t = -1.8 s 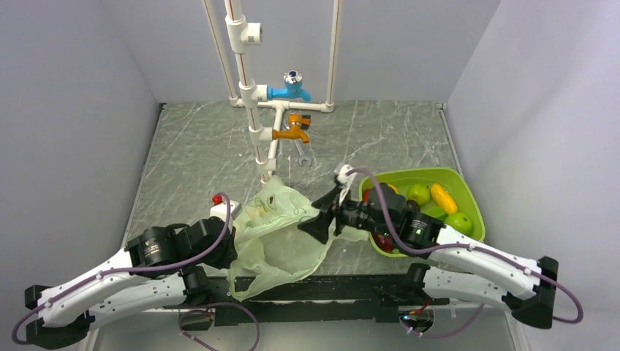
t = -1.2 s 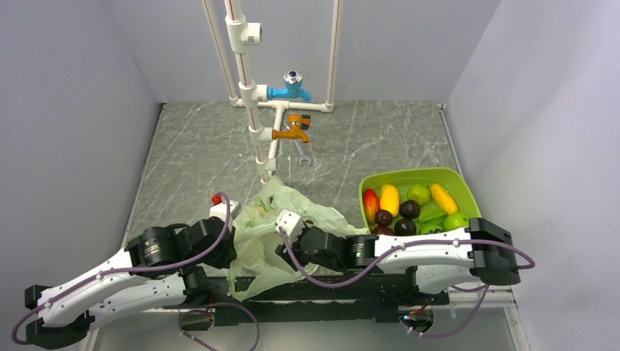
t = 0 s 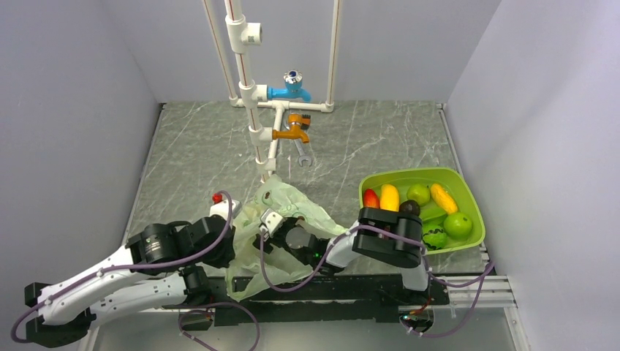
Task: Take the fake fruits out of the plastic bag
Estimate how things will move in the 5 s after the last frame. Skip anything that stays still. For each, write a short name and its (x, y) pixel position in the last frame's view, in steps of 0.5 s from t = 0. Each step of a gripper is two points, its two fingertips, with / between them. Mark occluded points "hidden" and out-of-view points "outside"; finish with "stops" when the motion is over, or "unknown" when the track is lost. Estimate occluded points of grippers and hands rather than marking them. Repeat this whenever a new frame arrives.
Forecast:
yellow banana: hidden hidden hidden (260, 227) (272, 231) (283, 226) (294, 221) (294, 224) (342, 183) (396, 159) (408, 190)
robot's right gripper: (255, 234)/(272, 210) (254, 228)/(269, 204) (256, 225)/(262, 216) (264, 234)/(268, 226) (284, 236)/(289, 229) (303, 241)/(310, 234) (311, 235)/(318, 227) (307, 235)/(312, 227) (340, 167)/(351, 164) (396, 179)/(404, 184) (408, 206)/(413, 213)

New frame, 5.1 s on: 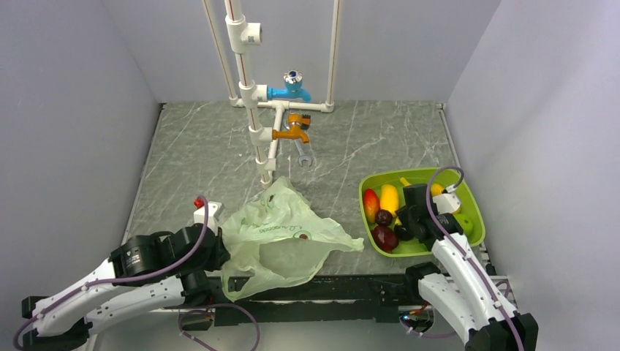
pale green plastic bag: (280, 239) (280, 239) (280, 239) (280, 239) (280, 239) (279, 237) (276, 231) (272, 230) (272, 228) (274, 230) (279, 233)
yellow banana: (409, 196) (402, 211) stops
robot's right gripper: (403, 213)/(408, 220) (399, 204)/(414, 225) (377, 177)/(398, 190) (331, 194)/(341, 180) (265, 281)/(272, 253) (288, 242)/(293, 227) (273, 229)/(282, 206) (266, 215)/(279, 194) (267, 209)/(277, 197) (269, 217)/(274, 210) (266, 242)/(271, 233)

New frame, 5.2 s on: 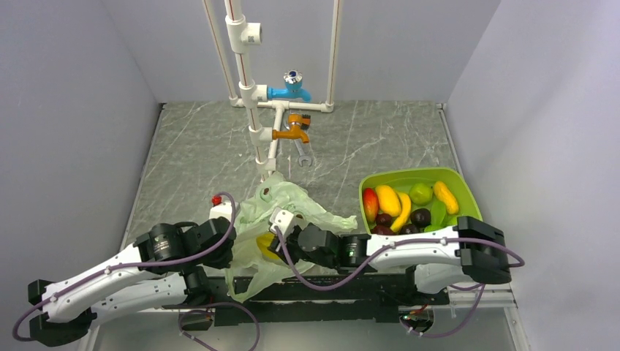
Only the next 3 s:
pale green plastic bag: (280, 234) (283, 232) (295, 226) (308, 220) (308, 219) (305, 219) (302, 219)
yellow starfruit: (269, 247) (286, 235) (317, 193) (379, 180) (394, 186) (399, 195) (404, 204)
robot's left gripper: (231, 257)/(231, 257) (238, 258)/(238, 258) (252, 254)/(252, 254) (246, 242)/(266, 249) (223, 235)/(245, 241) (203, 234)/(223, 239) (193, 218)/(215, 227)
robot's right gripper: (269, 247)/(273, 239) (287, 235)/(292, 227) (316, 192)/(325, 186) (380, 170)/(390, 171) (407, 190)/(416, 194) (410, 199)/(417, 203) (403, 181)/(422, 190)

